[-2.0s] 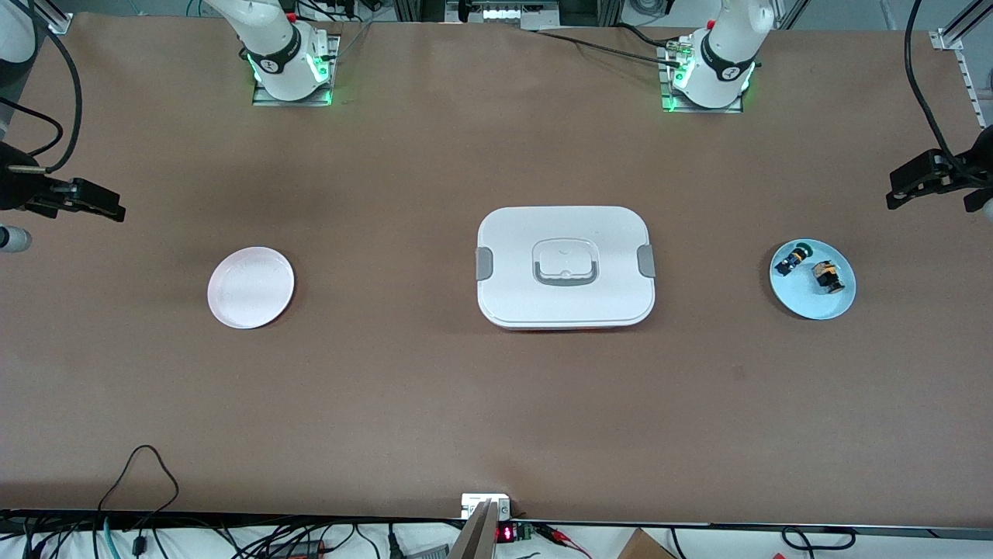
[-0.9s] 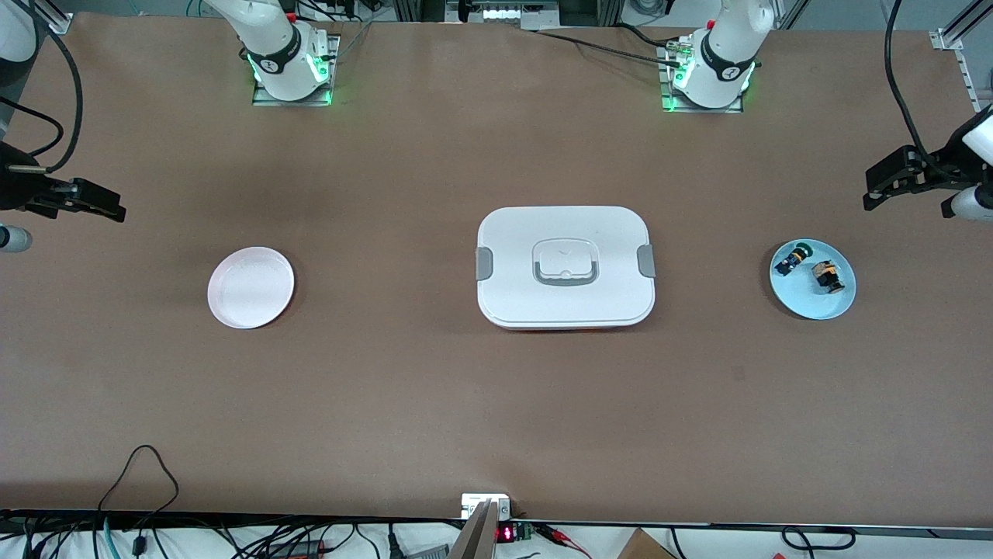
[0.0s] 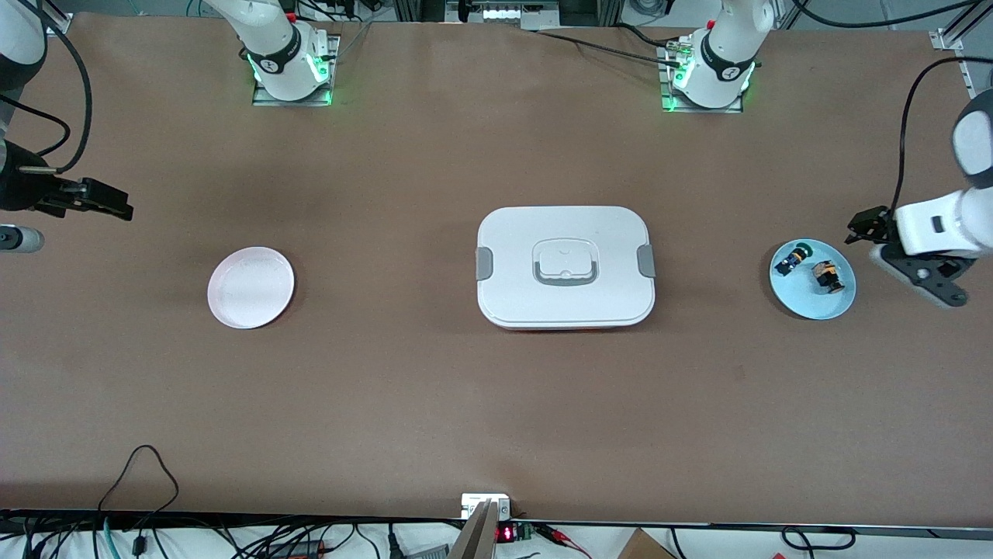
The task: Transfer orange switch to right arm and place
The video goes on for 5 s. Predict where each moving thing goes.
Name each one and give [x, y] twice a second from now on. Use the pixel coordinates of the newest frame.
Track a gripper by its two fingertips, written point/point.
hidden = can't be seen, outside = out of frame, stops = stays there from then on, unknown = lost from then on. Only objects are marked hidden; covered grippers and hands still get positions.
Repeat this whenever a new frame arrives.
robot's left gripper: [850, 240]/[895, 272] [836, 246]/[867, 282] [835, 248]/[858, 283] [825, 250]/[846, 285] [821, 255]/[841, 291] [831, 261]/[843, 299] stops
robot's right gripper: [66, 212]/[128, 215] [75, 213]/[135, 216] [77, 214]/[137, 217] [101, 220]/[155, 222] [170, 229]/[205, 229] [234, 235]/[249, 228] [296, 240]/[284, 234] [305, 242]/[293, 236] stops

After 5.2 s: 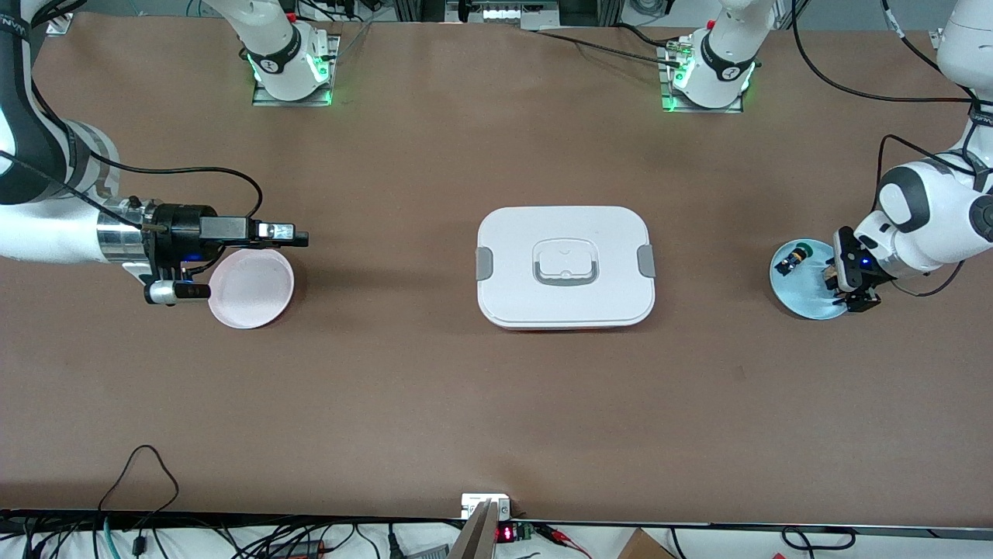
orange and black switch: [833, 279] [834, 281] [834, 283] [824, 285] [767, 289] [680, 278] [598, 252] [558, 245] [536, 244] [530, 245] [527, 244]
robot's left gripper: [831, 265]/[838, 303] [833, 269]/[838, 302] [834, 275]/[839, 304] [823, 275]/[828, 306] [760, 274]/[762, 310] [675, 258]/[672, 298] [597, 228]/[589, 273] [537, 214]/[531, 261] [531, 218]/[526, 265] stops
robot's right gripper: [310, 239]/[299, 233] [317, 237]/[305, 230] [331, 239]/[319, 225] [402, 228]/[389, 214] [477, 226]/[473, 213] [518, 237]/[516, 227] [517, 244]/[516, 235] [520, 243]/[518, 234] [524, 239]/[523, 230] [533, 234]/[534, 225] [537, 235]/[539, 228]

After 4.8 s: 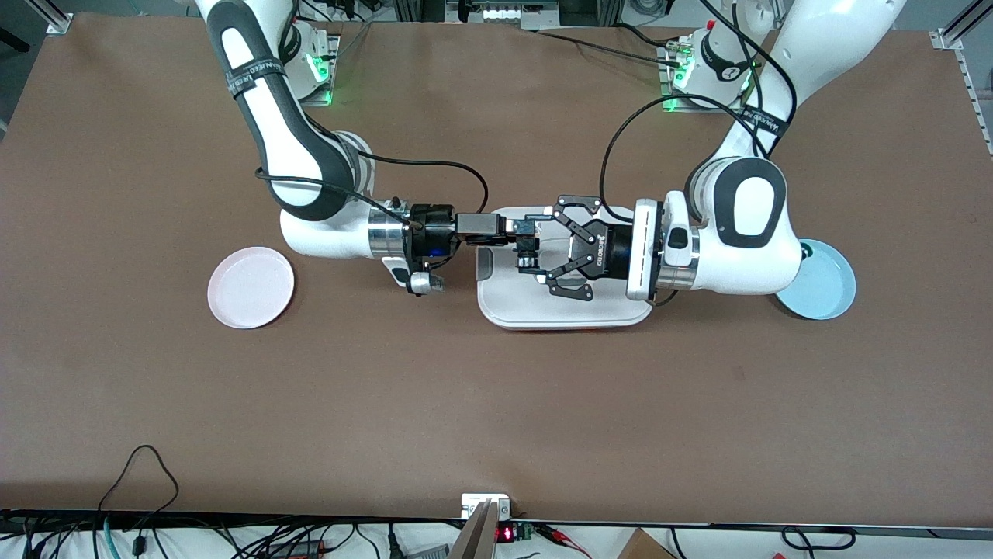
orange and black switch: [527, 244] [527, 244] [525, 242] [524, 242] [524, 242] [522, 242] [463, 265] [366, 272] [303, 267] [248, 278] [250, 282]
robot's left gripper: [523, 220]/[519, 268] [523, 220]/[519, 267] [520, 217]/[516, 265] [520, 217]/[515, 265] [520, 217]/[515, 265] [538, 208]/[534, 272] [698, 252]/[717, 317] [849, 232]/[900, 288] [848, 192]/[914, 217] [845, 188]/[910, 185] [862, 191]/[928, 186]
robot's right gripper: [536, 235]/[538, 227] [538, 236]/[540, 230] [535, 242]/[535, 237] [539, 241]/[539, 238] [540, 241]/[540, 238] [538, 244]/[537, 240] [475, 270]/[478, 264] [373, 271]/[379, 262] [301, 267]/[309, 255] [240, 286]/[244, 271] [242, 292]/[245, 278]

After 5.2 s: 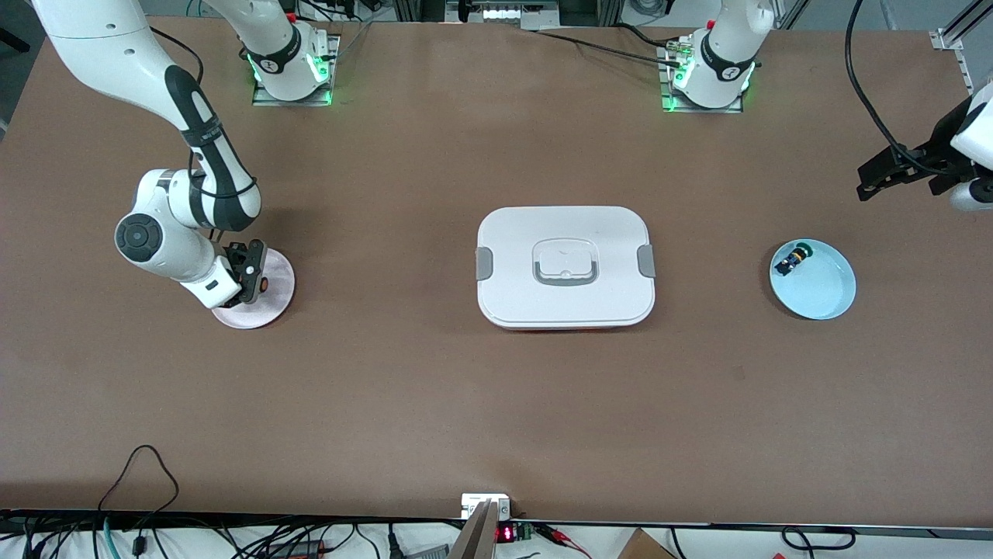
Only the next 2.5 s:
robot's right gripper: [247, 292]/[250, 278] [240, 303]/[250, 273] [205, 295]/[237, 260] [184, 232]/[228, 219] [120, 211]/[177, 203] [55, 218]/[116, 221]

